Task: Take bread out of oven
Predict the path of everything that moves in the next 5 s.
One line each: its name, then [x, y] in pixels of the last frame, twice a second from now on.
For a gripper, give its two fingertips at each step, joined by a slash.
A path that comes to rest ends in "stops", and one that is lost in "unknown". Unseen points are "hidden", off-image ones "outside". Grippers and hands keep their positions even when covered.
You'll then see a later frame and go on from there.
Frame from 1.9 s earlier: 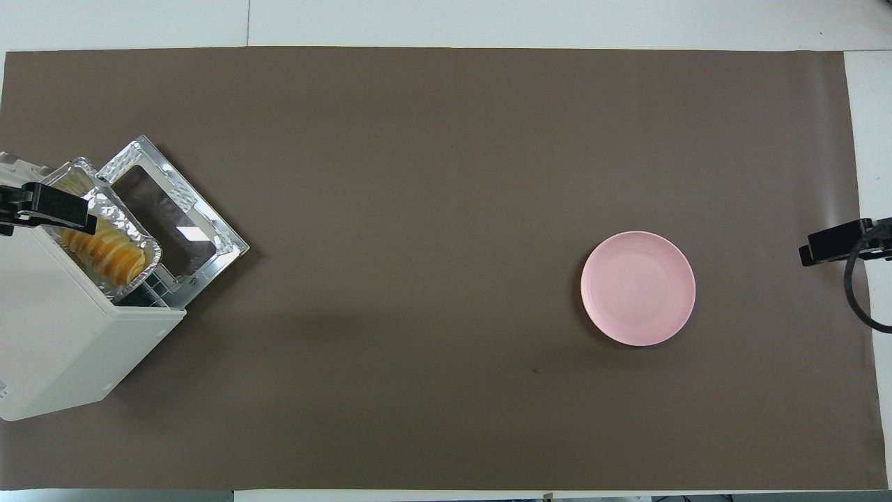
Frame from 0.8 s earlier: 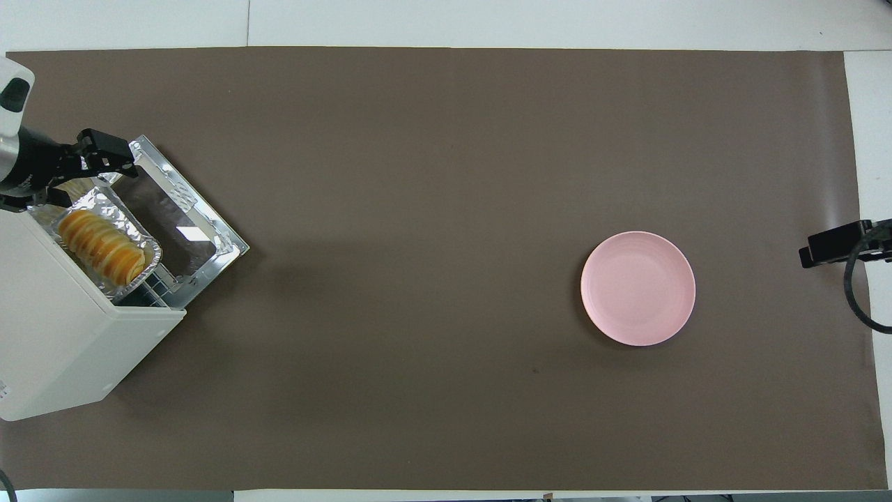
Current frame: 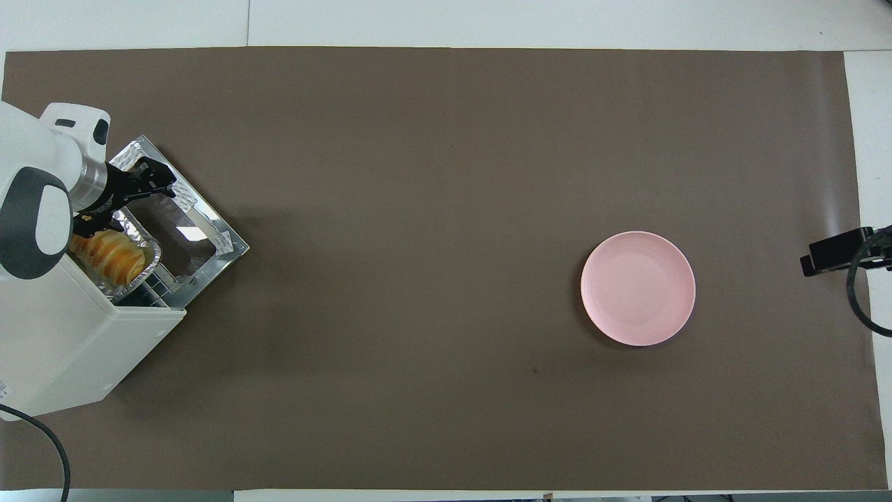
aluminium foil tray: [96, 229] [105, 231] [195, 208] [384, 202] [390, 214] [392, 219] [392, 219] [392, 219] [392, 219] [392, 219] [415, 212]
golden ridged bread: [102, 245] [110, 248] [171, 218] hidden [390, 231] [390, 231] [390, 231] [390, 231] [390, 231] [390, 231] [414, 223]
robot's left gripper: [163, 190]/[114, 222] [152, 219]/[137, 230] [240, 186]/[239, 187] [421, 223]/[420, 223] [430, 233]/[420, 233] [272, 138]/[212, 154] [73, 207]/outside [105, 257]/[26, 258] [100, 256]/[20, 261] stops
robot's right gripper: [887, 261]/[809, 266] [887, 260]/[809, 266] [890, 261]/[812, 265] [891, 260]/[814, 265] outside/[827, 259] [885, 237]/[807, 240] [626, 221]/[560, 217] [491, 211]/[438, 202] [463, 210]/[414, 201] [448, 207]/[417, 204] [444, 201]/[444, 200]

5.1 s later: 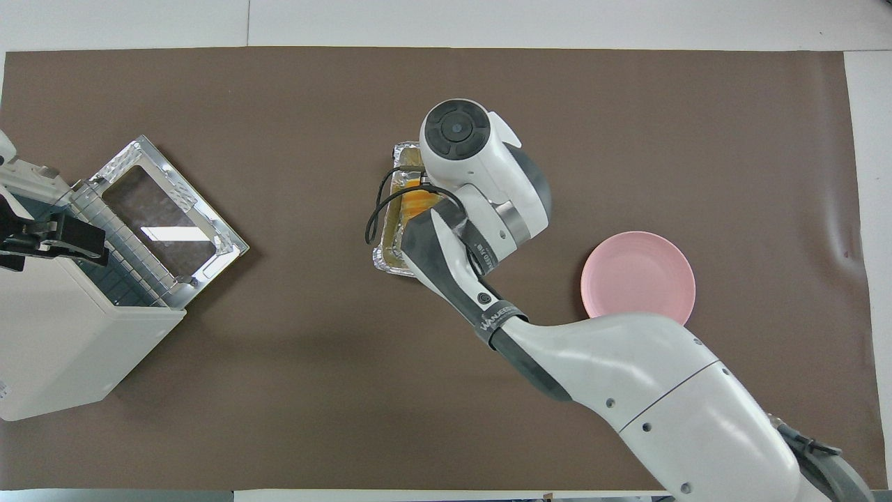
aluminium foil tray: [421, 211] [555, 147] [604, 138] [606, 142] [606, 142] [610, 144] [617, 146] stops
golden ridged bread: [420, 220] [551, 161] [595, 152] [596, 156] [596, 156] [603, 158] [616, 163] [628, 215] [622, 292] stops
robot's right gripper: [461, 194]/[460, 194] [595, 129]/[594, 129] [632, 120]/[631, 120] [652, 131]/[617, 132] [629, 132]/[586, 137] [611, 138]/[588, 141] [623, 145]/[619, 145] [635, 196]/[630, 196] [625, 278]/[621, 278] [631, 280]/[621, 280] [769, 231]/[704, 233]

